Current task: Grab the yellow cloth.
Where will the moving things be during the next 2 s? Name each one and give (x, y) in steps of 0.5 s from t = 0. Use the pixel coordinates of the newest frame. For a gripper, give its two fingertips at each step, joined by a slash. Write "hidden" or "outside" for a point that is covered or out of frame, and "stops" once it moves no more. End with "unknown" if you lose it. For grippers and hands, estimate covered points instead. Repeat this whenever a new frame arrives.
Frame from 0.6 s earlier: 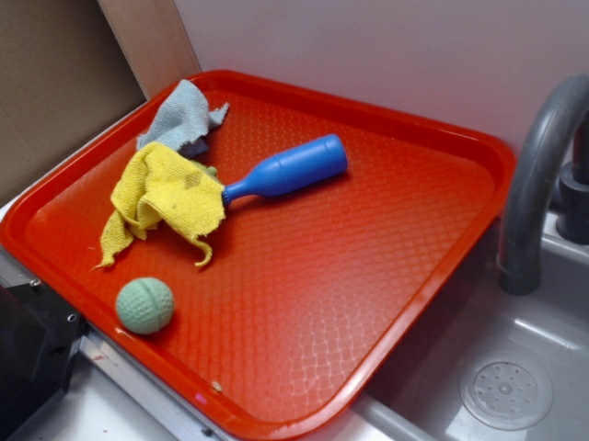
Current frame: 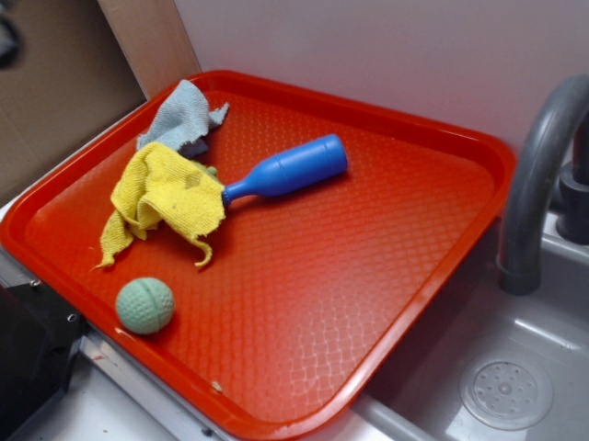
yellow cloth: (164, 198) (169, 208) (179, 223) (162, 203) (100, 126)
blue plastic bottle: (292, 169) (294, 167) (299, 164) (299, 160) (303, 160)
green plush toy: (190, 180) (200, 177) (217, 173) (226, 174) (228, 175)
black robot gripper: (9, 62)/(0, 44) (136, 147)/(109, 123) (214, 227)/(190, 202) (171, 198)/(164, 184) (84, 102)/(79, 90)

